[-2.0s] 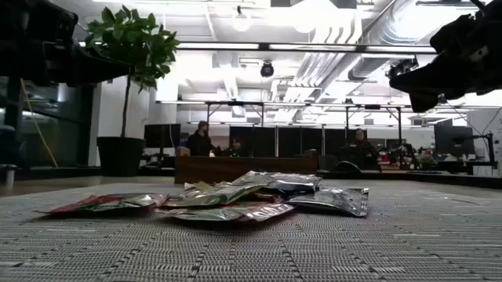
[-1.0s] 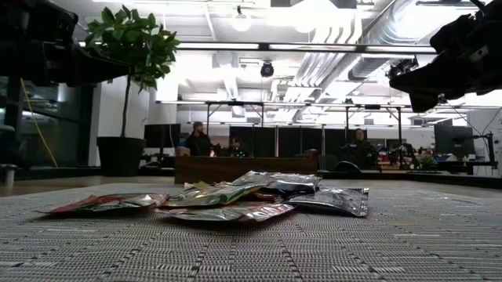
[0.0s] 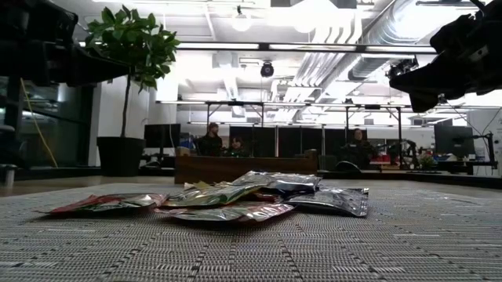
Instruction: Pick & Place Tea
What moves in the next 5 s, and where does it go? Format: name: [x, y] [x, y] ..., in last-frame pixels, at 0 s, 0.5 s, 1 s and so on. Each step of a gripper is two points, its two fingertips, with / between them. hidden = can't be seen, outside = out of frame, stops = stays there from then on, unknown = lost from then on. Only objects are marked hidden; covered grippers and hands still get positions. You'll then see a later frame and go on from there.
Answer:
robot's left gripper: [135, 65]/[130, 65] [137, 64]/[133, 62] [137, 69]/[133, 67] [137, 72]/[135, 68] [137, 74]/[136, 70] [139, 87]/[137, 82] [138, 91]/[137, 83] [134, 101]/[130, 92] [143, 101]/[137, 92] [146, 111]/[139, 100] [145, 112]/[138, 101]
robot's right gripper: [390, 86]/[389, 86] [390, 86]/[389, 86] [390, 86]/[389, 86] [388, 83]/[388, 84] [385, 85]/[385, 86] [382, 65]/[382, 66] [340, 75]/[340, 76] [304, 101]/[304, 101] [310, 104]/[311, 105] [289, 114]/[292, 125] [271, 117]/[274, 141]

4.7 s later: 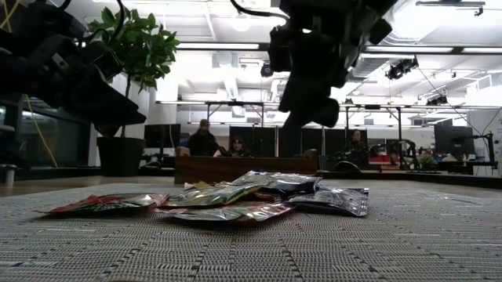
purple foil tea packet: [278, 182] [278, 182] [279, 182] [280, 183] [275, 185] [258, 164] [255, 94] [270, 93] [286, 111] [293, 127] [290, 139]
robot's left gripper: [145, 112]/[137, 101] [145, 112]/[138, 101] [145, 112]/[138, 101] [144, 112]/[137, 102] [144, 112]/[137, 102] [143, 115]/[135, 104] [143, 115]/[135, 104] [143, 115]/[135, 105] [145, 112]/[138, 102] [155, 103]/[151, 92] [156, 105]/[153, 93]
robot's right gripper: [279, 110]/[283, 129] [270, 141]/[273, 164] [267, 155]/[270, 175] [266, 173]/[270, 188] [266, 181]/[266, 182] [253, 141]/[253, 141] [254, 68]/[254, 68] [274, 78]/[274, 78] [298, 100]/[298, 100] [295, 117]/[295, 117] [291, 133]/[291, 133]

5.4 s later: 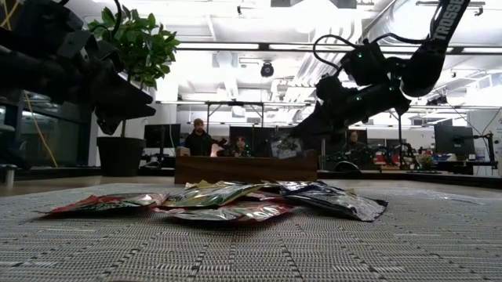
robot's left gripper: [156, 105]/[153, 93] [156, 105]/[153, 93] [156, 105]/[153, 94] [152, 114]/[150, 103] [146, 113]/[141, 102] [144, 112]/[138, 100] [145, 112]/[138, 100] [145, 109]/[139, 97] [168, 62]/[159, 51] [205, 69]/[202, 60] [313, 83]/[313, 83]
robot's right gripper: [291, 134]/[291, 135] [287, 120]/[289, 127] [309, 88]/[308, 99] [367, 116]/[365, 132] [367, 167]/[374, 189] [351, 170]/[377, 207] [364, 163]/[385, 202] [352, 157]/[370, 193] [335, 138]/[347, 176] [375, 102]/[373, 127] [415, 91]/[408, 112]

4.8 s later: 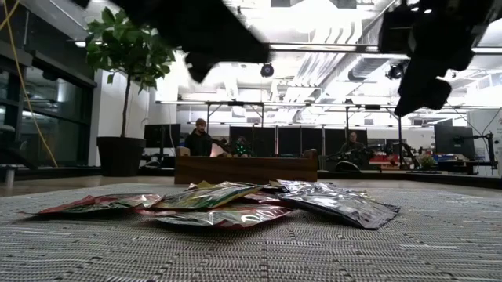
purple foil tea packet: [342, 208] [342, 208] [342, 208] [344, 207] [332, 200] [334, 200] [335, 200] [336, 201] [336, 201] [349, 204] [345, 154]
purple foil tea packet: [315, 190] [315, 190] [315, 190] [319, 190] [327, 189] [332, 188] [334, 187] [338, 190] [339, 190] [345, 193] [349, 195]
red tea packet: [100, 204] [100, 204] [100, 204] [95, 205] [89, 205] [87, 205] [86, 205] [86, 205] [86, 205] [86, 205] [100, 206]
red and green tea packet: [220, 217] [220, 217] [220, 217] [215, 218] [210, 219] [209, 219] [209, 219] [209, 219] [209, 219] [209, 219] [224, 219]
robot's left gripper: [275, 45]/[275, 44] [347, 103]/[347, 103] [320, 136]/[320, 136] [318, 194]/[318, 194] [307, 195]/[307, 195] [312, 194]/[312, 194] [315, 194]/[315, 194] [315, 194]/[315, 194] [315, 194]/[315, 194] [295, 124]/[295, 124] [225, 92]/[225, 92]
robot's right gripper: [401, 94]/[397, 115] [434, 96]/[421, 118] [434, 91]/[420, 114] [431, 86]/[419, 111] [437, 93]/[433, 133] [385, 150]/[396, 201] [373, 154]/[382, 204] [385, 187]/[388, 199] [393, 193]/[393, 193] [401, 202]/[401, 202] [389, 140]/[389, 140]

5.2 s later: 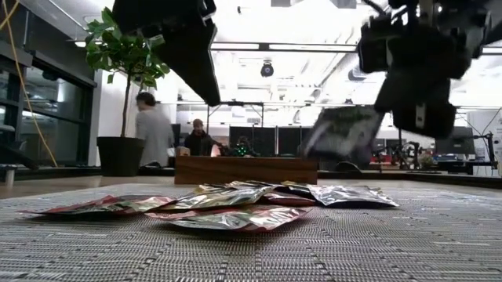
purple foil tea packet: [343, 134] [331, 97] [311, 112] [288, 139] [287, 142] [286, 144] [285, 146] hidden hidden hidden hidden
robot's left gripper: [218, 91]/[218, 91] [200, 67]/[200, 67] [213, 44]/[213, 44] [218, 44]/[218, 44] [219, 45]/[219, 45] [219, 45]/[219, 45] [219, 44]/[219, 44] [219, 41]/[219, 41] [266, 58]/[266, 58] [361, 87]/[361, 87] [344, 115]/[345, 115]
robot's right gripper: [375, 106]/[375, 106] [357, 81]/[357, 81] [320, 99]/[320, 99] [299, 129]/[299, 129] [300, 131]/[300, 131] [300, 134]/[300, 134] [301, 134]/[301, 135] [314, 129]/[313, 132] [348, 128]/[347, 132] [379, 139]/[377, 147] [376, 130]/[381, 157]

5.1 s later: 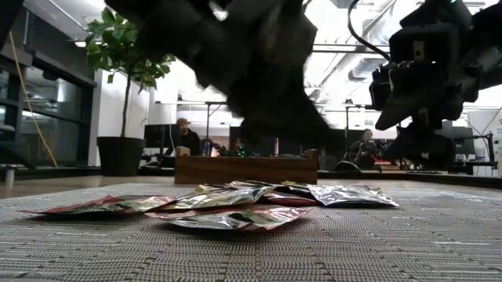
red tea packet: [105, 206] [105, 206] [105, 206] [105, 206] [105, 206] [105, 206] [104, 206] [96, 206] [89, 206] stops
red and green tea packet: [230, 219] [230, 219] [230, 219] [230, 219] [230, 219] [230, 219] [228, 219] [220, 219] [211, 219] stops
robot's left gripper: [342, 133]/[342, 133] [344, 141]/[344, 141] [340, 145]/[340, 145] [341, 168]/[341, 168] [337, 171]/[337, 171] [329, 179]/[329, 179] stops
robot's right gripper: [376, 129]/[382, 159] [378, 134]/[381, 160] [375, 160]/[374, 180] [368, 167]/[369, 186] [359, 171]/[361, 192] [355, 160]/[357, 185] [343, 160]/[347, 183] [339, 173]/[348, 197] [334, 166]/[343, 190] [340, 171]/[348, 194] [343, 181]/[344, 182]

